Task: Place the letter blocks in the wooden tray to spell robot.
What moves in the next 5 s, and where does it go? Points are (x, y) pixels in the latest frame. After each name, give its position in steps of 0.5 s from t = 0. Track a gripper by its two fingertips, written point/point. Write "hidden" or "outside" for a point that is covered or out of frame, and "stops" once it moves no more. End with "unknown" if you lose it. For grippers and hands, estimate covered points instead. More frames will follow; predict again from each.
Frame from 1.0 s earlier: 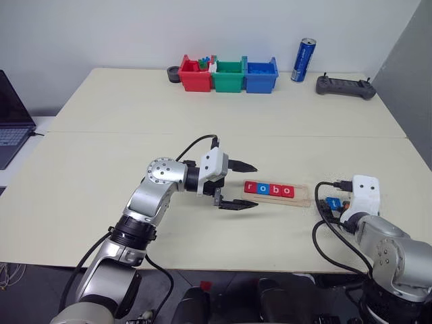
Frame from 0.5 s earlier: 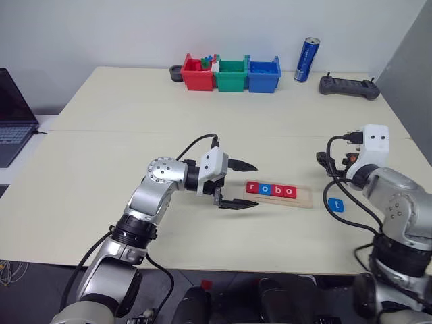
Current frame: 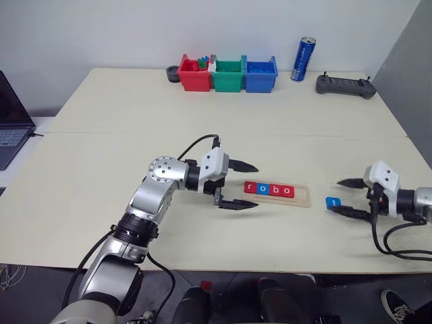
blue letter t block: (333, 203) (333, 203) (333, 202) (312, 192) (303, 191) (302, 192) (301, 193) (301, 193) (300, 193) stops
right gripper: (337, 182)/(329, 207) (329, 194)/(326, 219) (331, 196)/(329, 210) (309, 186)/(308, 199) (302, 184)/(300, 198) (300, 185)/(299, 200) (309, 170)/(307, 194) (309, 184)/(308, 192) (306, 192)/(306, 194) (306, 188)/(306, 194) (311, 183)/(310, 194)

